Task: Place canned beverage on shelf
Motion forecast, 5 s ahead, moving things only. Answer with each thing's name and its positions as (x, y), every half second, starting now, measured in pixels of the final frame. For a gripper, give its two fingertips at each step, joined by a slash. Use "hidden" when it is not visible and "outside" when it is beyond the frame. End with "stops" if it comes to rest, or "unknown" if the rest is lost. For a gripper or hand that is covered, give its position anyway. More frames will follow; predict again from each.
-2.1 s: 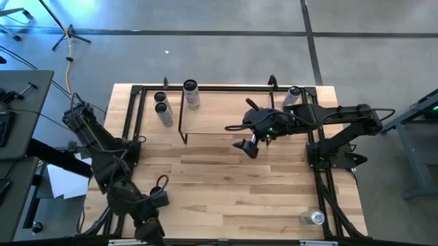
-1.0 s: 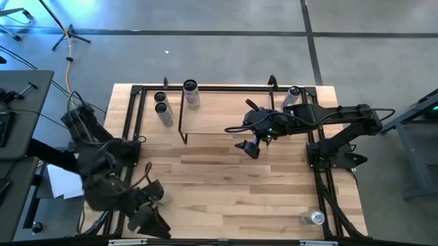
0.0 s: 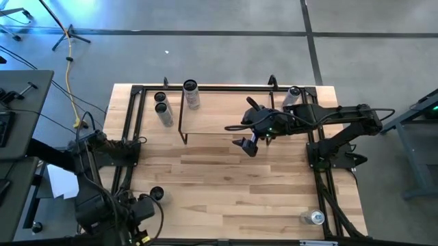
silver beverage can with black lid: hidden hidden (147, 206) (147, 206) hidden hidden hidden hidden hidden hidden (136, 217)
robot's left gripper: (140, 215)/(146, 234) (141, 205)/(147, 224) (137, 194)/(142, 212) (142, 197)/(147, 214) (144, 196)/(149, 213) (140, 193)/(144, 210) (139, 194)/(144, 212) (140, 194)/(145, 212) (143, 197)/(147, 213) (142, 200)/(145, 211) (129, 205)/(131, 215)

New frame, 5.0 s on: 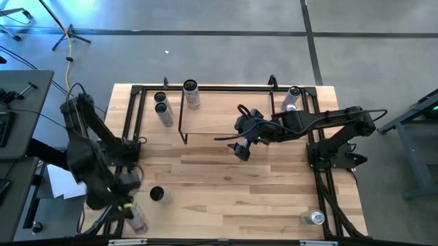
silver beverage can with black lid: (136, 217) (156, 189) (177, 160) (198, 132) (204, 122) (210, 113) (208, 110) (203, 117) (202, 116) (198, 109) (195, 109)
robot's left gripper: (129, 205)/(131, 215) (147, 189)/(148, 194) (170, 150)/(169, 157) (188, 122)/(191, 134) (204, 113)/(206, 125) (203, 102)/(206, 113) (200, 103)/(203, 113) (198, 108)/(201, 117) (197, 107)/(200, 117) (191, 100)/(193, 111) (193, 100)/(191, 111)
robot's right gripper: (228, 145)/(236, 127) (224, 143)/(232, 125) (224, 145)/(230, 128) (229, 136)/(236, 117) (249, 115)/(255, 95) (245, 105)/(254, 88) (234, 109)/(242, 92) (228, 114)/(234, 96) stops

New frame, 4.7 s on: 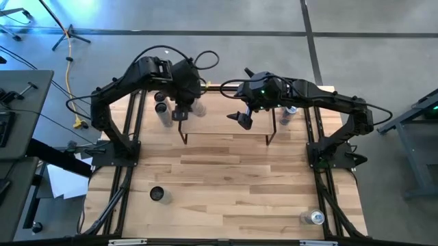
silver beverage can with black lid: (196, 105) (194, 111) (194, 109) (193, 110) (185, 118) (186, 117) (187, 116) stops
robot's left gripper: (191, 97)/(191, 108) (190, 100)/(187, 112) (189, 98)/(189, 109) (190, 98)/(189, 110) (180, 109)/(179, 120) (184, 106)/(183, 117) (183, 106)/(183, 117) (183, 106)/(183, 117) (183, 106)/(183, 118) (182, 102)/(182, 117) (183, 97)/(184, 111)

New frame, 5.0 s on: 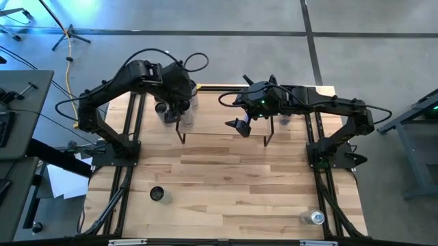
robot's left gripper: (183, 97)/(184, 111) (180, 94)/(183, 109) (171, 99)/(176, 112) (161, 93)/(164, 104) (166, 95)/(170, 104) (166, 100)/(172, 110) (157, 96)/(165, 107) (166, 111)/(174, 122) (164, 116)/(172, 125) (169, 120)/(176, 129) (169, 119)/(176, 128)
robot's right gripper: (226, 123)/(233, 105) (223, 121)/(229, 103) (200, 130)/(203, 112) (196, 124)/(196, 107) (189, 124)/(189, 106) (188, 127)/(189, 110) (191, 133)/(191, 116) (195, 127)/(196, 110) (188, 124)/(188, 107) (184, 127)/(184, 110) (183, 124)/(182, 112)

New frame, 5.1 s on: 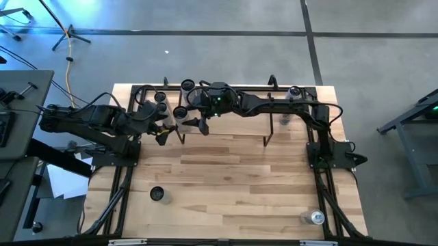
silver beverage can with black lid: (183, 120) (185, 114) (188, 110) stops
robot's left gripper: (168, 117)/(176, 126) (159, 111)/(167, 119) (154, 104)/(163, 112) (154, 104)/(163, 112) (154, 104)/(163, 112) (155, 106)/(164, 114) stops
robot's right gripper: (183, 123)/(183, 112) (183, 119)/(185, 109) (183, 109)/(191, 102) (186, 106)/(196, 100) (185, 106)/(195, 100) (185, 106)/(195, 100) (185, 108)/(194, 102) (185, 108)/(194, 102) (184, 109)/(196, 101) (184, 110)/(197, 101) (192, 116)/(204, 105)

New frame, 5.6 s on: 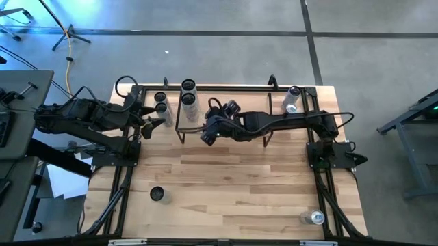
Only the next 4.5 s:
robot's left gripper: (157, 110)/(164, 119) (159, 114)/(165, 125) (175, 133)/(172, 147) (186, 149)/(184, 159) (166, 184)/(162, 201) (148, 187)/(146, 205) (153, 184)/(153, 201) (157, 182)/(158, 198) (160, 185)/(160, 201) (161, 183)/(161, 199)
robot's right gripper: (204, 123)/(215, 111) (228, 125)/(240, 114) (243, 152)/(257, 143) (236, 174)/(245, 162) (228, 178)/(236, 164) (224, 170)/(233, 158) (226, 171)/(234, 158) (228, 171)/(236, 158) stops

